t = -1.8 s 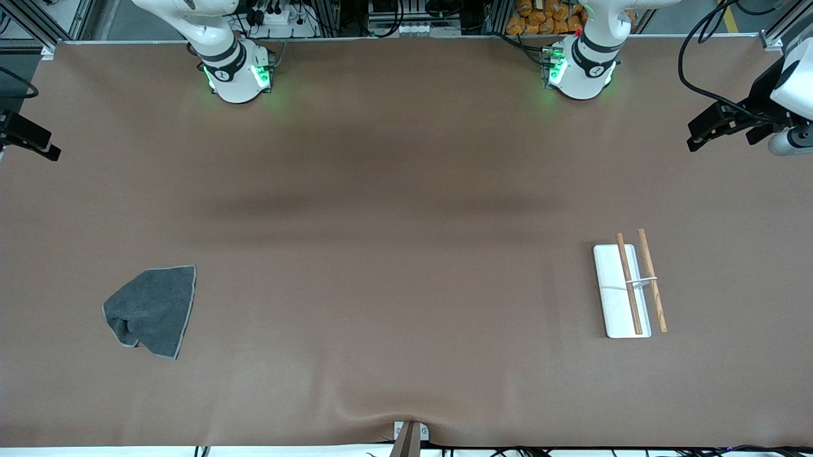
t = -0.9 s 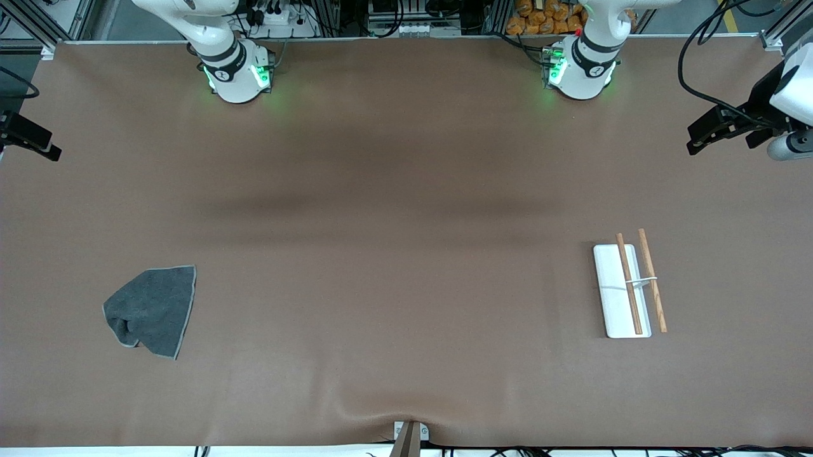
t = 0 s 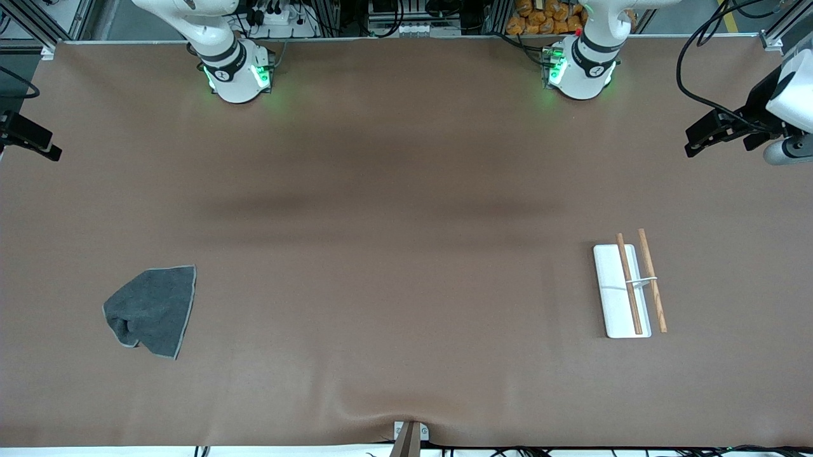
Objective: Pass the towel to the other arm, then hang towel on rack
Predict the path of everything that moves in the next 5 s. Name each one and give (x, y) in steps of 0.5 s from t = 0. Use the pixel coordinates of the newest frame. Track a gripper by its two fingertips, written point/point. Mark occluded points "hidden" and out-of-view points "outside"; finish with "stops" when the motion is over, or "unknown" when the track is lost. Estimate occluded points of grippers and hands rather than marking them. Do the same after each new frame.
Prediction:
robot's right gripper: (3, 151)/(57, 156) (3, 151)/(57, 156) (4, 151)/(58, 156) (4, 150)/(58, 155) (4, 150)/(58, 155) (5, 151)/(59, 156) (37, 200)/(84, 205) (57, 270)/(97, 277) (84, 294)/(117, 306) (105, 300)/(130, 320) (109, 303)/(131, 322)

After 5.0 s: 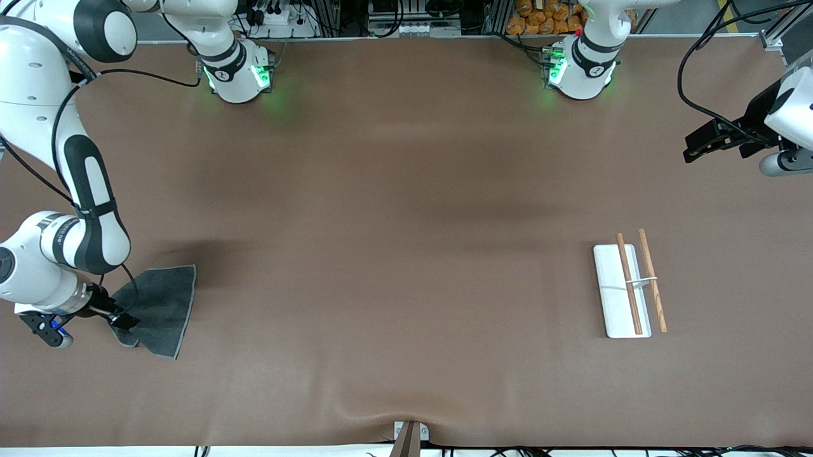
grey and purple towel: (155, 308) (154, 309) (154, 313) (162, 314) (261, 283) (365, 238) (414, 217) (450, 203) stops
robot's left gripper: (688, 159)/(739, 153) (686, 160)/(737, 155) (685, 161)/(736, 156) (685, 162)/(736, 156) (681, 166)/(732, 161) (670, 184)/(719, 179) (658, 193)/(705, 187) (636, 203)/(681, 195) (591, 233)/(630, 219) (530, 252)/(565, 233) (495, 250)/(528, 229)
robot's right gripper: (109, 303)/(131, 322) (120, 313)/(127, 319) (121, 320)/(123, 321) (133, 314)/(134, 315) (248, 279)/(249, 279) (366, 221)/(367, 222) (422, 189)/(423, 189) (453, 183)/(455, 184) stops

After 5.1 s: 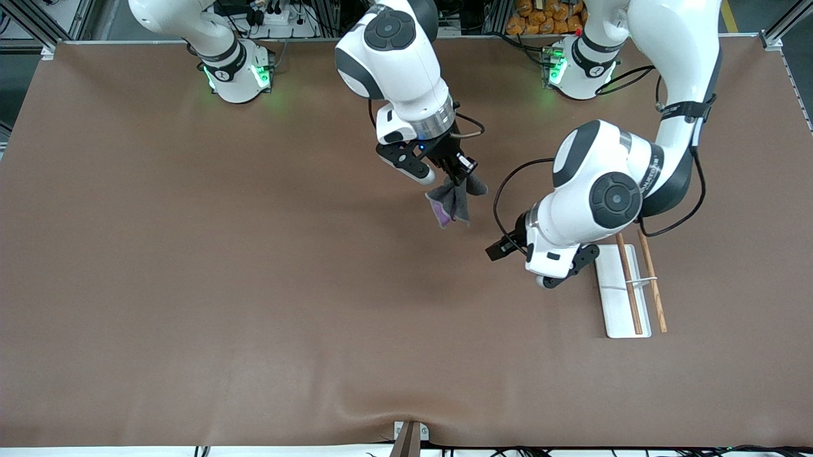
grey and purple towel: (453, 199) (453, 199) (453, 199) (453, 199) (453, 199) (453, 199) (453, 199) (453, 201) (489, 252) (525, 253) (606, 267)
robot's left gripper: (493, 250)/(525, 229) (474, 243)/(504, 220) (462, 239)/(489, 215) (457, 236)/(481, 214) (457, 234)/(478, 214) (456, 226)/(471, 212) (462, 218)/(466, 214) (469, 222)/(469, 221) (493, 234)/(494, 233) (543, 250)/(544, 249) (630, 259)/(630, 259)
robot's right gripper: (457, 181)/(459, 182) (458, 181)/(459, 182) (458, 181)/(459, 182) (458, 181)/(459, 182) (458, 181)/(459, 182) (458, 181)/(459, 182) (458, 181)/(459, 182) (458, 181)/(459, 182) (449, 177)/(466, 187) (440, 170)/(473, 188) (431, 176)/(466, 190)

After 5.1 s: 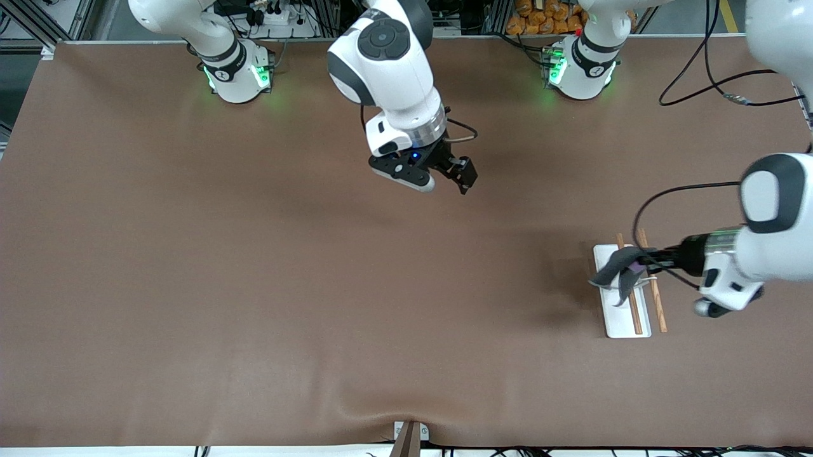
grey and purple towel: (621, 270) (635, 267) (642, 264) (644, 265) (644, 265) (642, 266) (638, 266) (634, 266) stops
robot's left gripper: (640, 260)/(641, 260) (681, 255)/(682, 255) (703, 255)/(704, 255) (696, 258)/(698, 258) (696, 258)/(698, 258) (687, 260)/(711, 258) (683, 258)/(717, 256) (683, 248)/(719, 249) (708, 246)/(748, 250) (729, 228)/(774, 225) (707, 203)/(755, 198)
robot's right gripper: (427, 177)/(463, 191) (385, 189)/(426, 198) (320, 200)/(363, 197) (213, 194)/(258, 188) (113, 174)/(159, 173) (54, 158)/(107, 157) (37, 157)/(88, 156) (37, 155)/(87, 158) (25, 155)/(77, 156) stops

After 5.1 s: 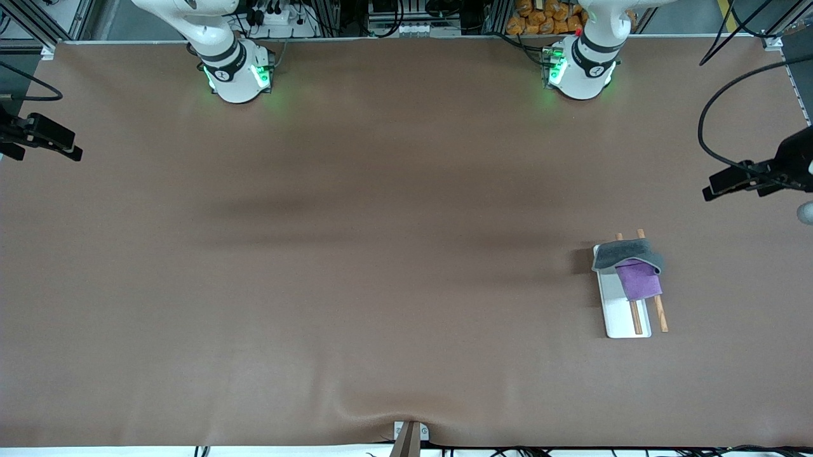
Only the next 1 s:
robot's left gripper: (707, 198)/(756, 193) (695, 166)/(745, 162) (698, 152)/(747, 148)

